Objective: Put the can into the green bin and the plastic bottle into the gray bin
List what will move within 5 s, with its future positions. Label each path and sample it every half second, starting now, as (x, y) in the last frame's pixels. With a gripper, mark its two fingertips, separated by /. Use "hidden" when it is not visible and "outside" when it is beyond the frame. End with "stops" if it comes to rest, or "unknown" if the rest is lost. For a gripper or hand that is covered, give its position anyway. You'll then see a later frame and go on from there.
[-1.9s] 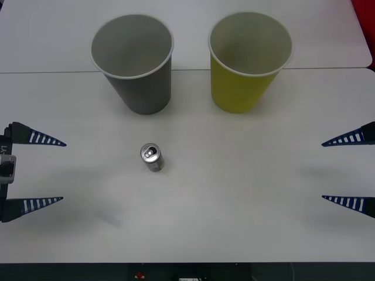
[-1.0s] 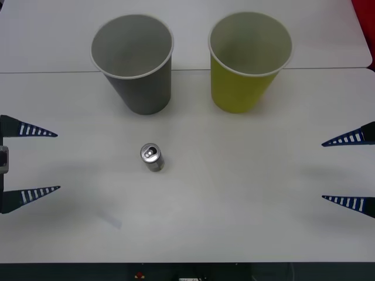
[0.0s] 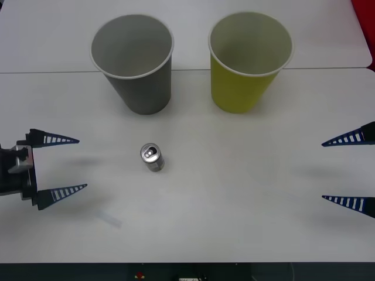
small metal drink can: (152, 157) (152, 157) (152, 157) (152, 157) (152, 157) (152, 157) (152, 157) (154, 153) (151, 148) (136, 142) (127, 123)
robot's left gripper: (84, 184)/(77, 144) (101, 185)/(92, 146) (115, 179)/(105, 144) (131, 171)/(119, 138) (151, 171)/(139, 139) (166, 169)/(153, 138) (165, 162)/(158, 144) (162, 154)/(161, 152) (161, 150)/(161, 148) (148, 145)/(147, 143) (133, 124)/(132, 122)

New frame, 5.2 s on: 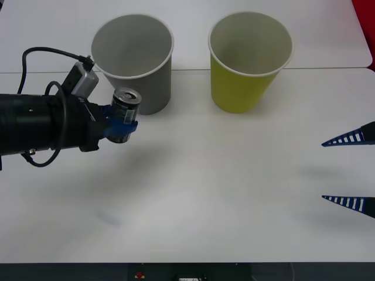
small metal drink can: (123, 115) (132, 83) (186, 41) (231, 23) (245, 38) (241, 69) (239, 79) stops
robot's left gripper: (133, 118)/(132, 116) (140, 89)/(139, 87) (196, 43)/(194, 41) (238, 19)/(236, 17) (249, 24)/(247, 22) (260, 34)/(241, 13) (240, 53)/(218, 17) (184, 84)/(168, 43) (126, 122)/(118, 79) (79, 162)/(79, 115) (53, 182)/(55, 134)

